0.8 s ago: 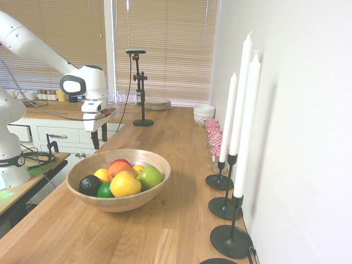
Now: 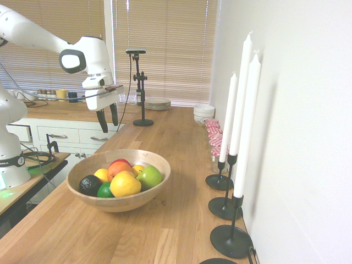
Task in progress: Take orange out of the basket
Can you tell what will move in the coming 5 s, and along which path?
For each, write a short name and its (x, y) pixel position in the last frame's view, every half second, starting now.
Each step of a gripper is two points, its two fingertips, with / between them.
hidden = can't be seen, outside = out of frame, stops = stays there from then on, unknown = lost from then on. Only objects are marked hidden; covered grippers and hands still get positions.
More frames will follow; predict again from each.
orange: (120, 173) (120, 173) (120, 173) (120, 173) (120, 173) (119, 173) (129, 151) (137, 129) (143, 113) (142, 125) (142, 138)
robot gripper: (106, 133)/(116, 125) (104, 148)/(118, 139) (103, 164)/(119, 153) (103, 179)/(121, 165) (115, 183)/(131, 169) (116, 184)/(130, 172) (126, 160)/(138, 149) (137, 136)/(146, 126) (144, 117)/(149, 110) (144, 130)/(148, 123) (143, 143)/(147, 135)

